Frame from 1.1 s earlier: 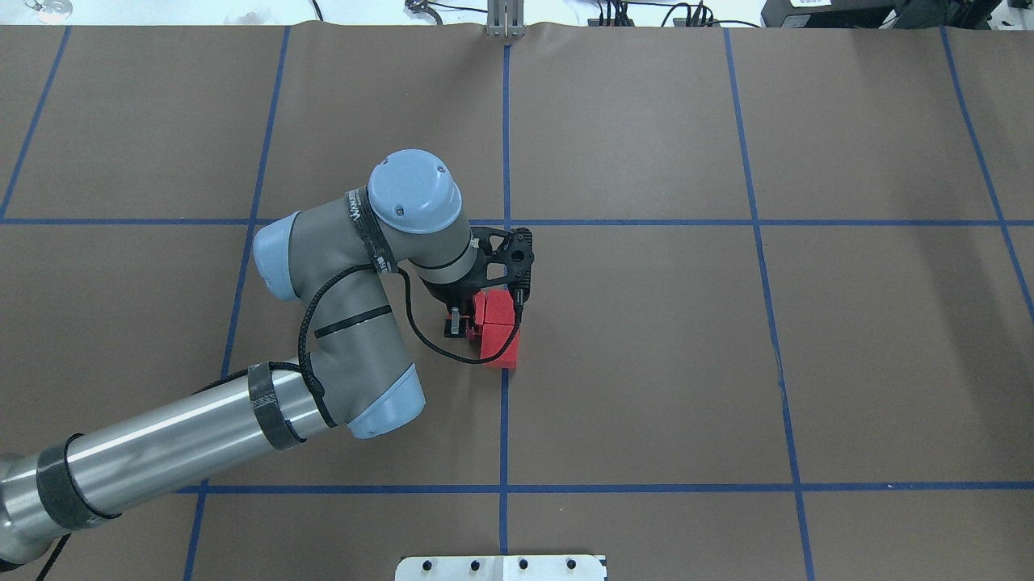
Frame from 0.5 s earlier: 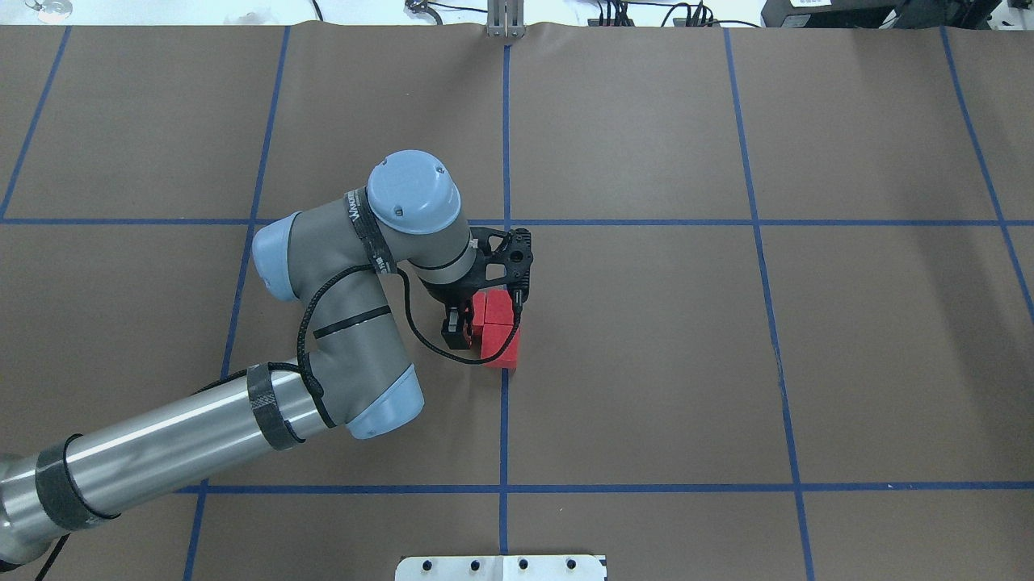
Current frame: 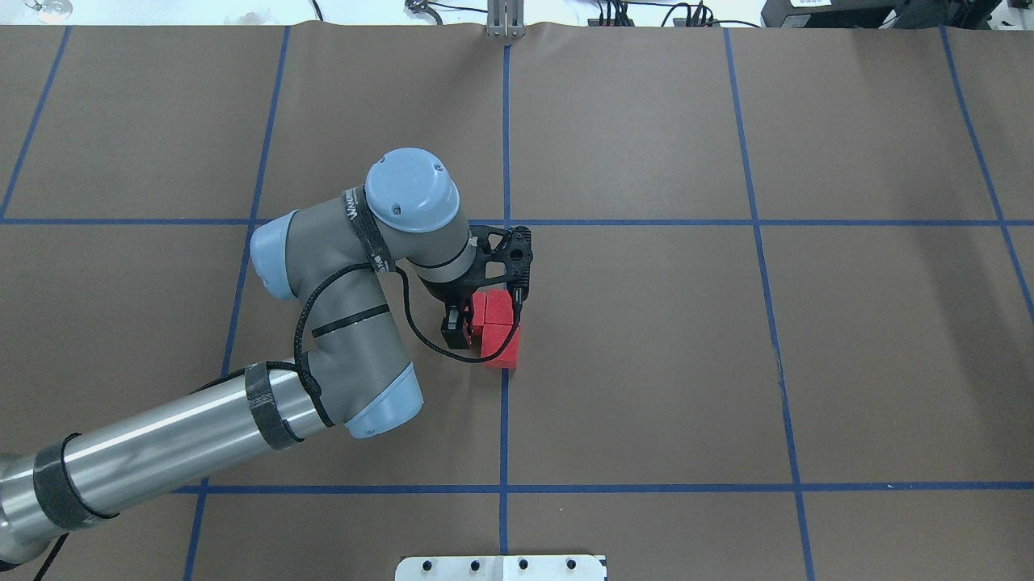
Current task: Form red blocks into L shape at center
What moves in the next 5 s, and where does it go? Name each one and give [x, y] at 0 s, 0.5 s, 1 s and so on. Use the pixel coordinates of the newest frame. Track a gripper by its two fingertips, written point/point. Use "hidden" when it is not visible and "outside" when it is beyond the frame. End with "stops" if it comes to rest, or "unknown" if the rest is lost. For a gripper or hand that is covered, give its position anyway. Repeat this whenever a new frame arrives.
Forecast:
robot's left gripper: [476, 273]/[471, 330] [442, 218]/[439, 276] [281, 142]/[290, 198] outside/[35, 194] outside outside outside stops

